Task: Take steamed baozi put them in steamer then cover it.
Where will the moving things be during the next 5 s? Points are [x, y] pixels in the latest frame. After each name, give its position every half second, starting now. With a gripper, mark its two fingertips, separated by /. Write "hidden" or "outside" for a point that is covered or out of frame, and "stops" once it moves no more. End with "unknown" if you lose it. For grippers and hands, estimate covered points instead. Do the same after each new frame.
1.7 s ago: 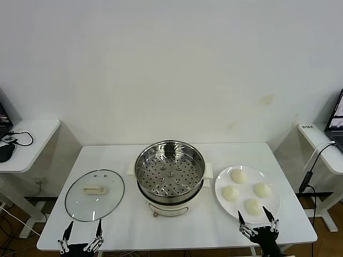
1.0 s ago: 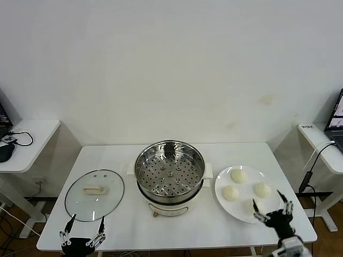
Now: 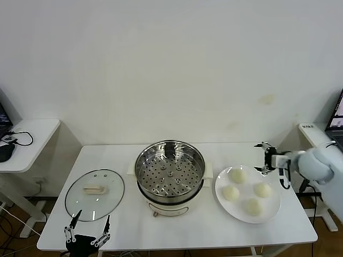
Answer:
white baozi: [238, 176] [238, 176] [238, 176] [238, 176] [238, 175] [240, 171] [242, 167] [244, 162] [216, 146] [187, 137] [171, 150]
robot's right gripper: [253, 151]/[254, 171] [247, 165]/[252, 182] [239, 165]/[243, 182] [237, 167]/[241, 182] [238, 168]/[242, 182] [238, 170]/[241, 182] [240, 169]/[243, 180] [242, 151]/[246, 163] [216, 123]/[221, 136] [176, 135]/[184, 146] [166, 147]/[177, 155]

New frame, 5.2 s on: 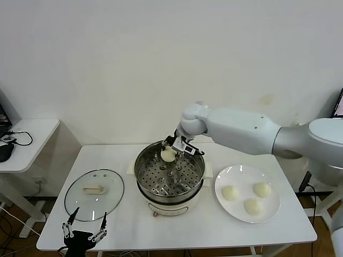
white baozi: [230, 193] [230, 193] [230, 193] [230, 193] [230, 193] [230, 193] [230, 193] [230, 192] [230, 190] [235, 179] [235, 160]
robot's left gripper: [80, 208]/[107, 213] [81, 209]/[107, 213] [82, 207]/[108, 212] [80, 204]/[106, 210] [80, 201]/[105, 207] [78, 204]/[103, 210] [75, 204]/[101, 210] [75, 205]/[101, 211] [75, 206]/[101, 211] [76, 204]/[102, 210] [80, 200]/[106, 207]
robot's right gripper: [163, 152]/[174, 158] [163, 151]/[175, 157] [164, 142]/[181, 152] [198, 129]/[212, 145] [240, 152]/[248, 172] [243, 178]/[250, 197] [233, 181]/[238, 200] [227, 182]/[232, 200] [229, 186]/[232, 198] [232, 179]/[236, 191] [236, 149]/[239, 162]

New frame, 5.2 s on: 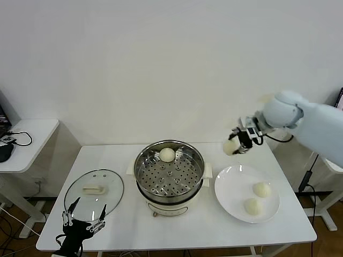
white baozi: [231, 147] [188, 146] [168, 157] [154, 170] [152, 171] stops
robot's left gripper: [81, 199]/[106, 205] [76, 198]/[102, 205] [73, 199]/[99, 205] [73, 199]/[98, 205] [73, 199]/[99, 205] [74, 198]/[100, 204] [78, 198]/[104, 205] [78, 198]/[103, 205] [76, 201]/[101, 208] stops
robot's right gripper: [225, 137]/[228, 151] [182, 139]/[185, 153] [158, 156]/[160, 170] [155, 164]/[155, 177] [155, 160]/[155, 177] [167, 148]/[171, 168] [214, 147]/[222, 167] [251, 171]/[260, 192] [260, 191]/[267, 212] [254, 195]/[260, 216] [251, 196]/[255, 215]

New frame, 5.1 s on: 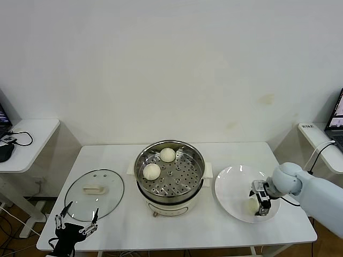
white baozi: [253, 207] [254, 201] [251, 179] [226, 151] [188, 154] [170, 173] [168, 181] [168, 185] stops
robot's left gripper: [74, 203]/[99, 209] [74, 202]/[99, 209] [75, 200]/[100, 207] [74, 200]/[99, 206] [70, 199]/[96, 205] [67, 200]/[93, 205] [67, 200]/[93, 205] [68, 200]/[94, 205] [70, 197]/[96, 203] [74, 195]/[99, 201] [75, 196]/[100, 203]
robot's right gripper: [251, 197]/[255, 214] [252, 197]/[254, 209] [252, 171]/[255, 184] [222, 137]/[225, 149] [179, 150]/[187, 162] [162, 172]/[174, 180] [162, 180]/[175, 186] [160, 182]/[177, 189] [168, 160]/[187, 173] [221, 151]/[232, 170] [258, 173]/[266, 193]

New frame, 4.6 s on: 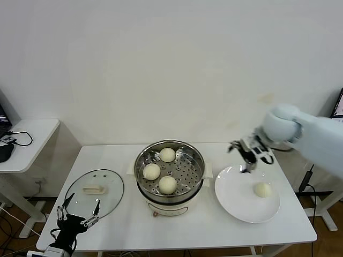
white baozi: [263, 190] [263, 190] [263, 190] [262, 189] [262, 185] [250, 161] [216, 145] [186, 155] [186, 167] stops
robot's left gripper: [75, 194]/[100, 201] [75, 196]/[100, 203] [72, 198]/[97, 205] [71, 200]/[96, 207] [72, 199]/[97, 206] [73, 198]/[98, 205] [72, 196]/[97, 203] [70, 195]/[95, 202] stops
robot's right gripper: [233, 155]/[242, 174] [262, 176]/[268, 196] [265, 180]/[270, 199] [261, 182]/[264, 198] [261, 182]/[263, 194] [253, 153]/[256, 167] [212, 136]/[214, 150] [186, 149]/[188, 163] [186, 161]/[187, 175] [185, 160]/[186, 176] [184, 149]/[186, 169]

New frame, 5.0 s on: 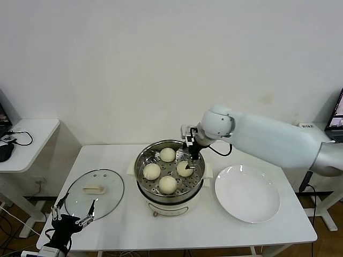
glass lid with cream handle: [94, 195] [94, 195] [94, 195] [94, 195] [94, 195] [94, 195] [94, 195] [94, 195] [93, 194] [87, 192] [81, 191]
robot's left gripper: [70, 194]/[95, 201] [70, 195]/[95, 201] [69, 193]/[94, 199] [69, 197]/[86, 209] [83, 192]/[89, 205] [85, 181]/[89, 193] [88, 176]/[91, 189] [90, 171]/[93, 184] [89, 174]/[91, 181] [85, 177]/[86, 178] [78, 172]/[78, 173]
robot's right gripper: [184, 149]/[186, 169] [186, 133]/[180, 154] [213, 125]/[196, 141] [266, 161]/[242, 167] [285, 179]/[259, 181] [287, 188]/[260, 188] [286, 191]/[260, 191] [284, 193]/[257, 194] [282, 193]/[255, 194] [276, 193]/[251, 194] [268, 189]/[243, 192]

